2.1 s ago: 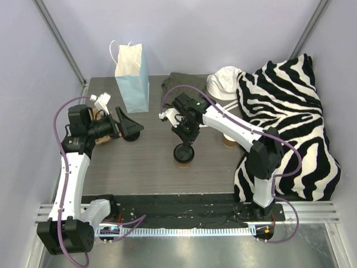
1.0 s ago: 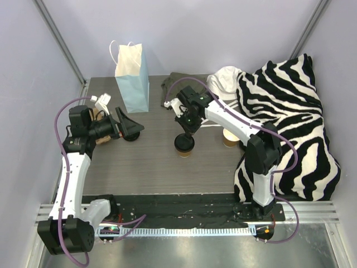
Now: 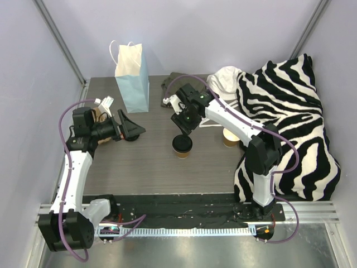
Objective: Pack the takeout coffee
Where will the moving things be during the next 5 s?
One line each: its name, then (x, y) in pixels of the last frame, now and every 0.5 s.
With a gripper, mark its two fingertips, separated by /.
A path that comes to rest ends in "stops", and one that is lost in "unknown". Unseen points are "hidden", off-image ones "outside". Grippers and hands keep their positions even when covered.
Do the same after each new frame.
robot's left gripper: (135, 132)/(144, 129) (164, 140)/(166, 140) (182, 141)/(182, 141) (182, 147)/(182, 147) (181, 147)/(181, 147) (180, 147)/(181, 147) (180, 147)/(180, 147) (180, 146)/(180, 146) (181, 144)/(181, 144) (183, 148)/(183, 148) (183, 148)/(183, 148)
robot's right gripper: (185, 135)/(190, 129) (190, 132)/(191, 131) (184, 141)/(184, 141) (184, 146)/(184, 146) (184, 146)/(184, 146) (184, 146)/(184, 146) (184, 146)/(184, 146) (183, 145)/(183, 145) (183, 142)/(183, 142) (183, 145)/(183, 145) (184, 145)/(184, 145)

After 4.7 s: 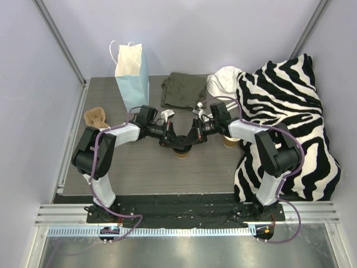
brown paper coffee cup: (182, 148) (182, 148) (182, 148) (182, 148) (182, 147) (181, 147) (181, 147) (179, 147) (178, 145) (178, 145) (175, 142)
black cup lid: (182, 143) (182, 143) (182, 143) (182, 143) (182, 143) (181, 143) (181, 143) (179, 142) (178, 140) (177, 140) (175, 137)
robot's left gripper: (183, 148)/(183, 148) (183, 149)/(183, 149) (188, 145)/(189, 145) (184, 149)/(184, 149) (183, 143)/(183, 143) (180, 142)/(180, 142) (179, 143)/(179, 143) (178, 144)/(178, 144) (178, 142)/(178, 142) (160, 126)/(167, 122) (107, 118)/(123, 114)
robot's right gripper: (183, 145)/(183, 145) (184, 146)/(184, 146) (183, 145)/(183, 145) (183, 144)/(183, 144) (181, 143)/(181, 143) (182, 138)/(182, 138) (181, 139)/(181, 139) (180, 138)/(180, 138) (181, 136)/(182, 137) (184, 140)/(194, 137) (180, 155)/(190, 145)

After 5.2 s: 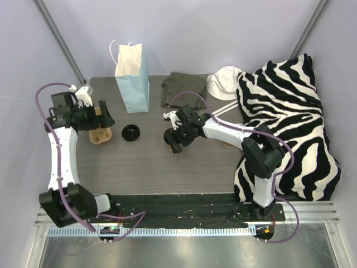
brown paper coffee cup: (173, 141) (168, 138) (164, 135) (159, 132) stops
black cup lid: (173, 136) (168, 133) (163, 130) (157, 127) (157, 127) (157, 127) (157, 127) (157, 127) hidden hidden hidden
robot's left gripper: (95, 124)/(114, 121) (88, 129)/(102, 124) (100, 125)/(106, 123) (103, 126)/(111, 125) (102, 128)/(110, 127) (103, 128)/(110, 127) (105, 130)/(107, 129) (102, 126)/(104, 126) (102, 130)/(103, 129) (108, 129)/(109, 128) (108, 129)/(110, 128)
robot's right gripper: (174, 152)/(184, 142) (161, 144)/(171, 135) (156, 142)/(167, 132) (155, 135)/(166, 125) (155, 137)/(166, 127) (154, 138)/(164, 129) (152, 137)/(162, 128) (135, 135)/(143, 132) (114, 140)/(118, 140) (109, 140)/(112, 140) (111, 142)/(113, 142)

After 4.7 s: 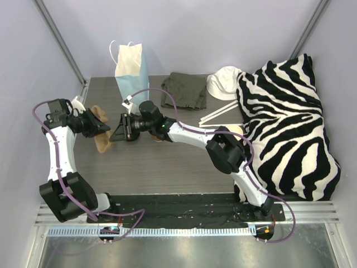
brown pulp cup carrier: (100, 129) (102, 128) (104, 128) (111, 132) (119, 139) (115, 141) (110, 143) (109, 147) (109, 152) (109, 152) (106, 147)
brown pulp cup carrier: (100, 129) (101, 128) (103, 128) (110, 132) (118, 139) (115, 141) (110, 143) (108, 147) (109, 152) (108, 152) (106, 147)
robot's left gripper: (108, 129)/(109, 128) (109, 129)/(110, 128) (110, 128)/(111, 127) (109, 132)/(115, 127) (110, 136)/(114, 133) (104, 136)/(104, 136) (100, 140)/(101, 139) (101, 144)/(101, 144) (101, 152)/(101, 152) (102, 153)/(102, 153) (99, 146)/(100, 146)
robot's right gripper: (110, 141)/(112, 141) (111, 143)/(113, 143) (113, 142)/(113, 142) (115, 141)/(115, 141) (114, 140)/(114, 140) (114, 140)/(114, 140) (109, 144)/(115, 143) (110, 147)/(117, 146) (111, 141)/(117, 141) (112, 148)/(118, 147) (110, 146)/(116, 145)

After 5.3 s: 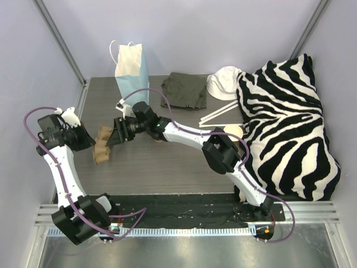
robot's left gripper: (94, 142)/(95, 142) (95, 136)/(96, 136) (94, 136)/(94, 135) (95, 136)/(95, 136) (95, 136)/(95, 136) (95, 137)/(95, 136) (93, 137)/(93, 137) (94, 137)/(94, 137) (94, 136)/(94, 136) (94, 136)/(95, 136) (90, 142)/(97, 132)
robot's right gripper: (107, 146)/(113, 143) (108, 154)/(113, 150) (106, 156)/(111, 149) (106, 150)/(111, 144) (104, 153)/(110, 145) (105, 152)/(110, 145) (106, 154)/(110, 148) (105, 154)/(108, 149) (106, 151)/(109, 148) (108, 147)/(108, 147) (112, 137)/(113, 137)

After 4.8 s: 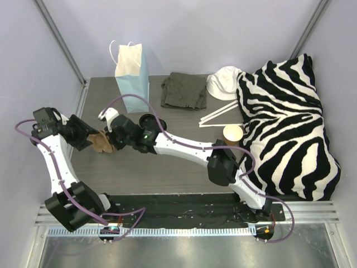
brown pulp cup carrier: (103, 141) (102, 141) (102, 140) (101, 140) (105, 135) (112, 129) (120, 123) (124, 122) stops
brown pulp cup carrier: (102, 141) (101, 141) (101, 140) (100, 140) (103, 134) (98, 127) (93, 123) (108, 136) (102, 123) (88, 128) (82, 132)
robot's left gripper: (91, 142)/(98, 132) (94, 140)/(102, 133) (103, 142)/(108, 138) (104, 143)/(108, 141) (103, 141)/(103, 141) (93, 136)/(93, 136) (87, 133)/(87, 133) (93, 150)/(93, 150) (88, 133)/(88, 134) (81, 137)/(82, 137) (85, 147)/(92, 152)
robot's right gripper: (111, 140)/(111, 140) (110, 139)/(111, 139) (110, 140)/(110, 140) (110, 141)/(110, 141) (110, 142)/(110, 142) (112, 142)/(113, 142) (111, 142)/(121, 138) (120, 118)/(133, 110) (151, 107)/(164, 99) (159, 103)/(174, 96) (160, 103)/(174, 96)

